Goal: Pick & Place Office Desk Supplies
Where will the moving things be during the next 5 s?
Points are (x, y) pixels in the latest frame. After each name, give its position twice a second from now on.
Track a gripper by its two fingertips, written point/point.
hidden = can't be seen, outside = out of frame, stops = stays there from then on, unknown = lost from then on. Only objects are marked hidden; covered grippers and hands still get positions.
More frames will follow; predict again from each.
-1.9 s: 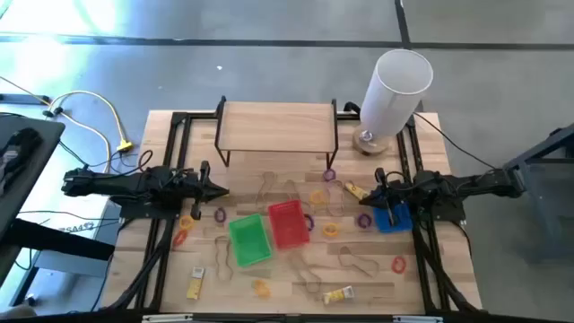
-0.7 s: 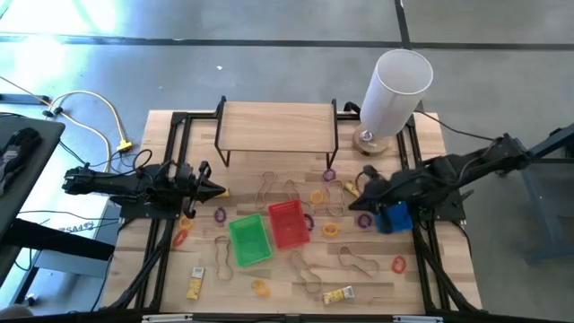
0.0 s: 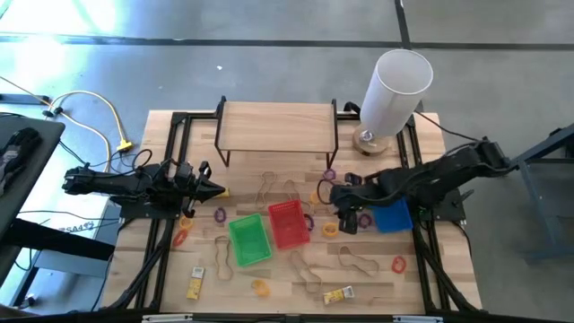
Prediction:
tan rubber band: (335, 197) (335, 197) (335, 197) (335, 197) (335, 197) hidden hidden hidden hidden hidden (387, 206)
robot's right gripper: (334, 214)/(335, 204) (337, 219)/(337, 209) (338, 219)/(338, 210) (336, 212)/(336, 210) (341, 210)/(341, 210) (344, 205)/(344, 205) (384, 221)/(384, 221) (384, 219)/(384, 219) (398, 207)/(398, 207) (399, 205)/(399, 205) (393, 198)/(393, 198)

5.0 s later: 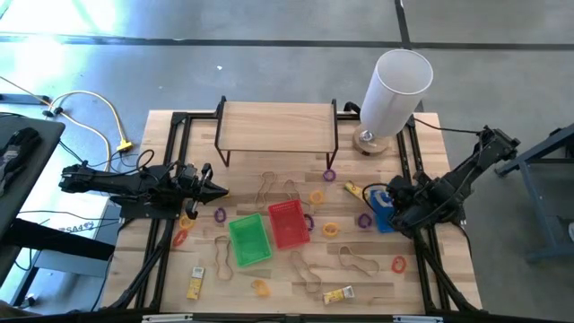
robot's right gripper: (393, 198)/(393, 198) (392, 210)/(392, 210) (394, 210)/(395, 210) (388, 211)/(396, 204) (380, 223)/(386, 216) (384, 260)/(390, 254) (392, 273)/(399, 267) (395, 270)/(402, 264) (393, 272)/(400, 266) (396, 272)/(399, 267) (398, 267)/(398, 267)

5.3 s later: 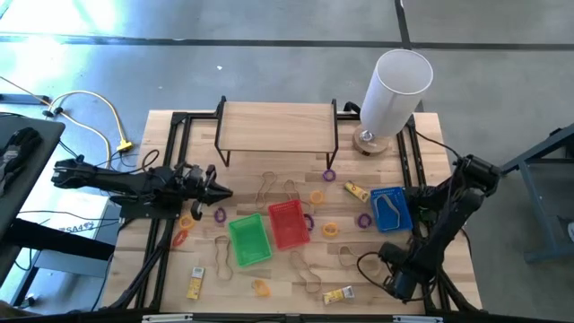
red hair tie: hidden (368, 247) (354, 245) (338, 244) (321, 242) (313, 242) (306, 242) (297, 241) (291, 237) stops
robot's left gripper: (233, 196)/(233, 198) (237, 190)/(234, 203) (257, 198)/(253, 213) (280, 206)/(277, 221) (285, 207)/(282, 222) (286, 217)/(282, 232) (292, 224)/(288, 239) (292, 227)/(287, 241) (292, 226)/(287, 241) (292, 228)/(288, 240) (290, 235)/(288, 238)
robot's right gripper: (399, 268)/(399, 268) (369, 255)/(369, 255) (354, 248)/(354, 248) (336, 249)/(336, 249) (321, 253)/(321, 252) (308, 255)/(308, 255) (303, 254)/(303, 254) (298, 248)/(298, 248) (291, 245)/(291, 245) stops

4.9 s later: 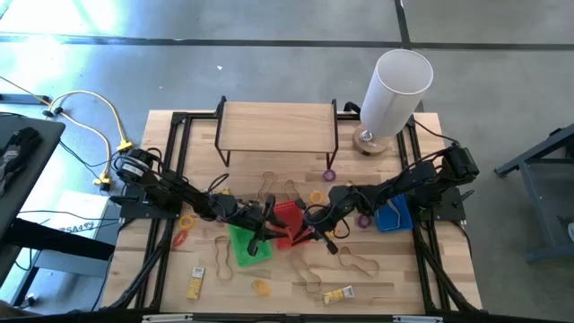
red hair tie: (290, 235) (288, 234) (287, 235) (274, 238) (254, 240) stops
robot's left gripper: (290, 233)/(289, 238) (289, 236)/(289, 237) (288, 237)/(288, 238) (276, 238)/(276, 238) (257, 236)/(256, 237) (250, 235)/(250, 235) (250, 230)/(251, 235) (249, 227)/(250, 232) (226, 216)/(227, 221) (213, 215)/(214, 221) (220, 214)/(220, 220)

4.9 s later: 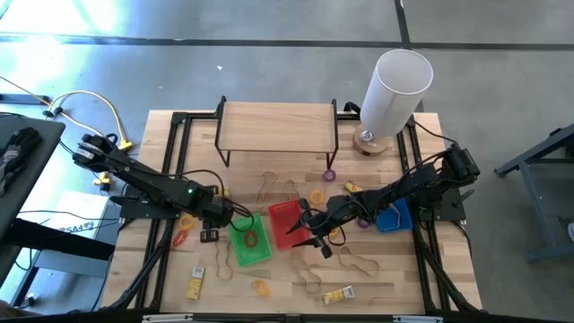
robot's left gripper: (220, 216)/(220, 222) (223, 215)/(223, 221) (222, 217)/(222, 222) (221, 219)/(221, 221) (218, 218)/(218, 218) (228, 218)/(228, 219) (249, 236)/(249, 237) stops

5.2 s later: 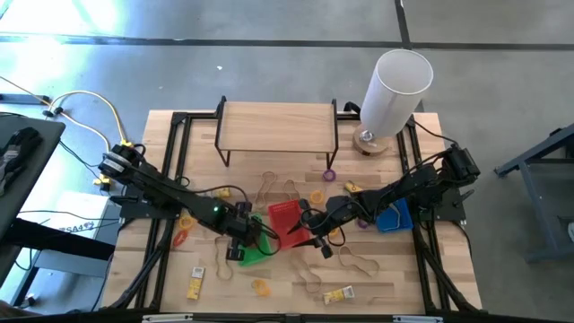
robot's left gripper: (252, 235)/(252, 237) (253, 230)/(252, 239) (241, 213)/(240, 223) (236, 209)/(236, 222) (228, 197)/(225, 214) (219, 188)/(220, 203) (210, 182)/(219, 194) (210, 181)/(218, 193) (213, 185)/(220, 197) (216, 189)/(222, 201) (217, 192)/(221, 201)

